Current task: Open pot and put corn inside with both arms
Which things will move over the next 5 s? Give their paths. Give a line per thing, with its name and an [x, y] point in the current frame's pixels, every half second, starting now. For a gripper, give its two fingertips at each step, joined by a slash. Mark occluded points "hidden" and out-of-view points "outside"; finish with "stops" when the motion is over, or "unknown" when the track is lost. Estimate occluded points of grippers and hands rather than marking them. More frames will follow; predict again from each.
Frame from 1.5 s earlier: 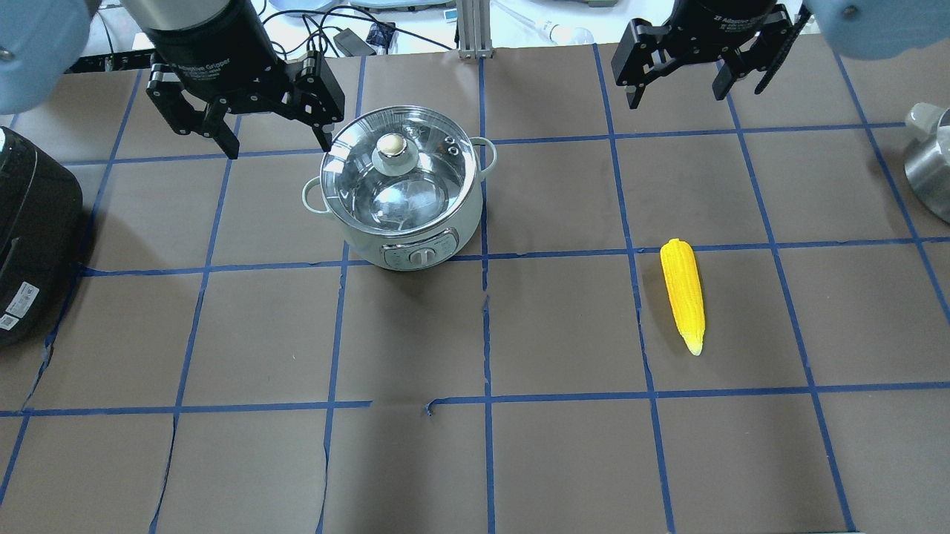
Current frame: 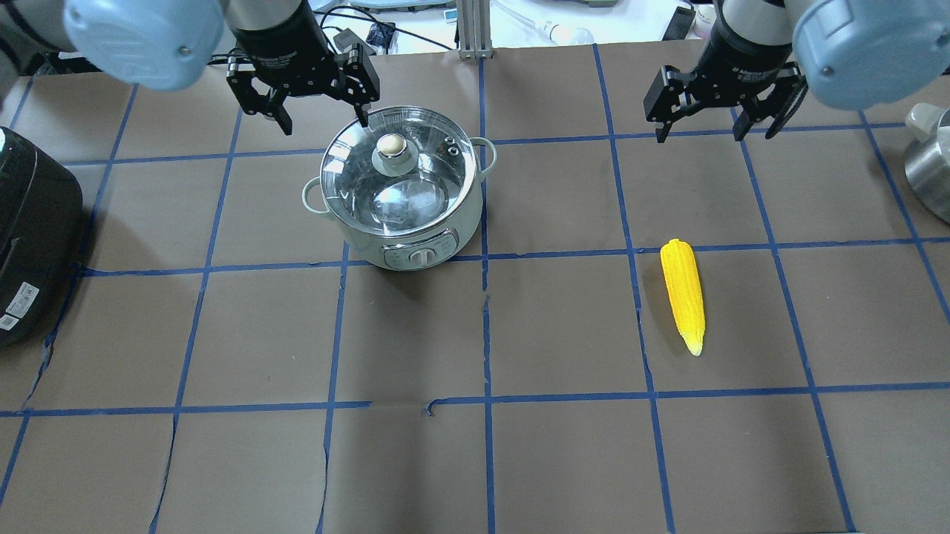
glass pot lid: [399, 168] [399, 168] [399, 168] [397, 164] [354, 134] [265, 146] [221, 206] [226, 242] [224, 250] stops
yellow corn cob: [683, 294] [683, 294] [683, 294] [683, 294] [685, 290] [683, 261] [606, 145] [511, 131] [431, 144] [389, 157] [400, 180]
robot's left gripper: [291, 129]/[361, 121] [345, 145]/[404, 140] [361, 154]/[411, 150] [377, 152]/[407, 149] [328, 113]/[361, 111] [224, 135]/[254, 138] [195, 188]/[221, 196] [207, 236]/[231, 244] [188, 220]/[228, 234] [157, 169]/[209, 177] [140, 166]/[210, 168]
robot's right gripper: [661, 138]/[732, 137] [663, 230]/[723, 233] [655, 267]/[710, 270] [655, 270]/[708, 271] [669, 271]/[695, 270] [663, 215]/[685, 213] [595, 111]/[619, 110] [460, 99]/[484, 100] [400, 111]/[423, 111] [379, 127]/[406, 127] [369, 132]/[414, 133]

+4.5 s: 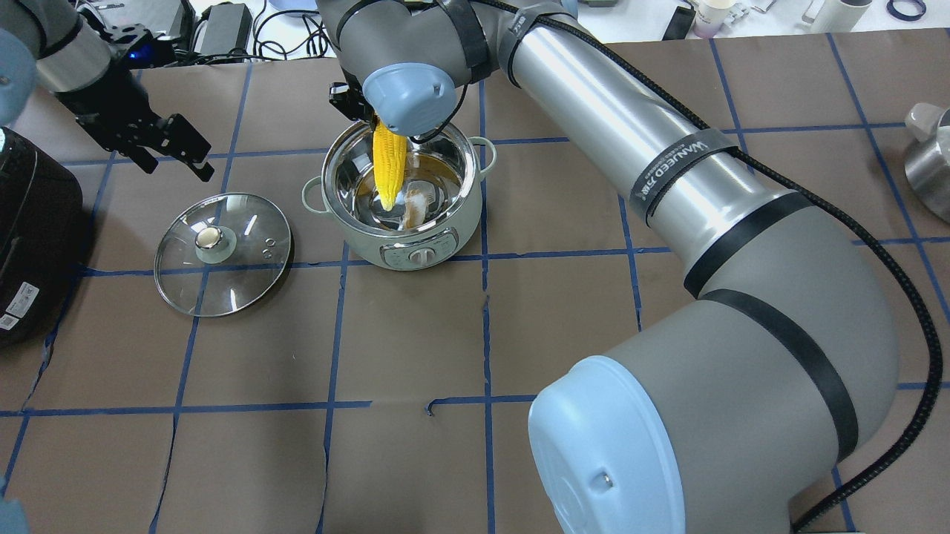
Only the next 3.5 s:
yellow corn cob: [389, 157] [400, 180] stops
robot's left gripper: [157, 169]/[209, 176] [140, 167]/[211, 168] [197, 166]/[275, 165] [216, 144]/[294, 140] stops
robot's right gripper: [379, 127]/[406, 127] [369, 132]/[415, 133] [394, 113]/[452, 111] [535, 114]/[599, 107] [622, 140]/[697, 134] [644, 143]/[727, 136] [646, 149]/[728, 142] [647, 152]/[730, 145]

